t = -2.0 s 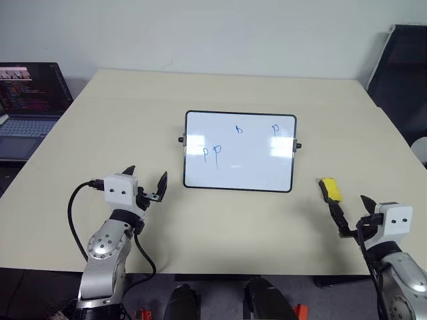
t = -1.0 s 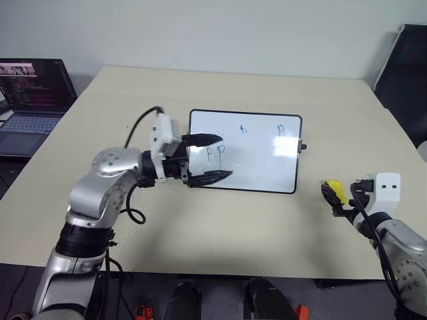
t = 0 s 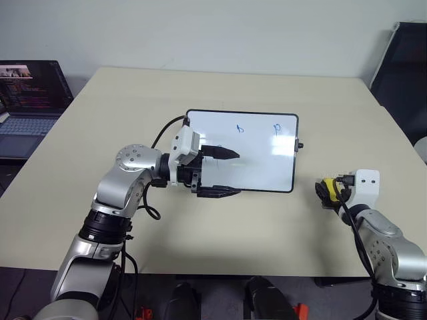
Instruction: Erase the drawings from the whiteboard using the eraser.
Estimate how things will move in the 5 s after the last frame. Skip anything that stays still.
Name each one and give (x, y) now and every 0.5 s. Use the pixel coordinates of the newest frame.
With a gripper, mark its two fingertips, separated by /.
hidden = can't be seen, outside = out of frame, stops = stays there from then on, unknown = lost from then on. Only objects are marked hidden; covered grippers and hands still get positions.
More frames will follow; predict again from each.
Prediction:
yellow and black eraser: (330, 190) (318, 177) (302, 162) (288, 131) (282, 123) (278, 133) (279, 143) (272, 145) (257, 167) (244, 124) (252, 139)
left gripper: (240, 156)/(242, 191) (233, 155)/(239, 188) (223, 154)/(234, 184) (221, 143)/(235, 171) (222, 137)/(235, 166) (220, 133)/(234, 161) (218, 133)/(232, 161) (197, 139)/(213, 165) (184, 135)/(204, 159) (181, 131)/(202, 153) (184, 131)/(205, 154)
right gripper: (316, 183)/(342, 181) (306, 172)/(325, 170) (290, 157)/(308, 155) (277, 128)/(295, 126) (272, 122)/(289, 119) (268, 133)/(284, 129) (270, 142)/(286, 138) (258, 142)/(274, 137) (240, 167)/(255, 159) (233, 125)/(248, 119) (242, 141)/(256, 133)

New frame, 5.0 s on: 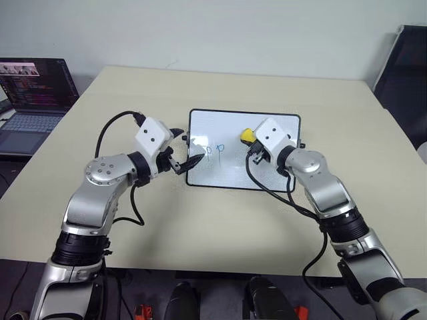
yellow and black eraser: (252, 139) (255, 158) (259, 177) (250, 183) (230, 163) (223, 145) (230, 137) (228, 145) (234, 147) (227, 149) (210, 150)
left gripper: (184, 131)/(205, 154) (170, 142)/(192, 163) (156, 152)/(179, 172) (149, 150)/(175, 168) (155, 148)/(179, 168) (165, 147)/(187, 169) (166, 152)/(189, 173) (166, 152)/(188, 173) (163, 151)/(185, 171) (154, 148)/(178, 165) (150, 145)/(174, 161)
right gripper: (242, 141)/(256, 133) (243, 159)/(257, 151) (244, 178)/(257, 169) (234, 185)/(247, 175) (216, 164)/(228, 153) (214, 149)/(225, 139) (221, 140)/(232, 131) (222, 150)/(230, 139) (224, 150)/(235, 139) (215, 152)/(227, 141) (199, 153)/(211, 141)

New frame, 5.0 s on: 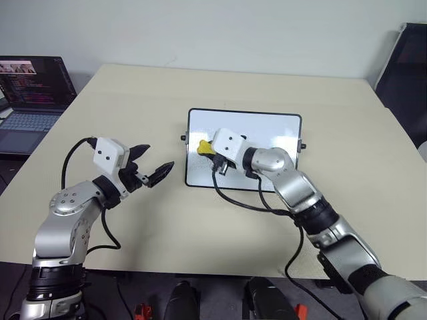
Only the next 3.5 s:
yellow and black eraser: (210, 150) (212, 153) (215, 156) (223, 150) (277, 148) (320, 180) (333, 189) hidden
left gripper: (150, 145)/(174, 161) (154, 146)/(178, 162) (158, 146)/(181, 164) (162, 147)/(185, 165) (208, 151)/(222, 176) (260, 171)/(261, 204) (274, 181)/(272, 215) (207, 155)/(225, 177)
right gripper: (199, 153)/(211, 141) (204, 157)/(213, 145) (208, 160)/(215, 149) (216, 155)/(223, 143) (265, 148)/(279, 140) (309, 176)/(324, 171) (320, 182)/(341, 179) (301, 187)/(329, 181)

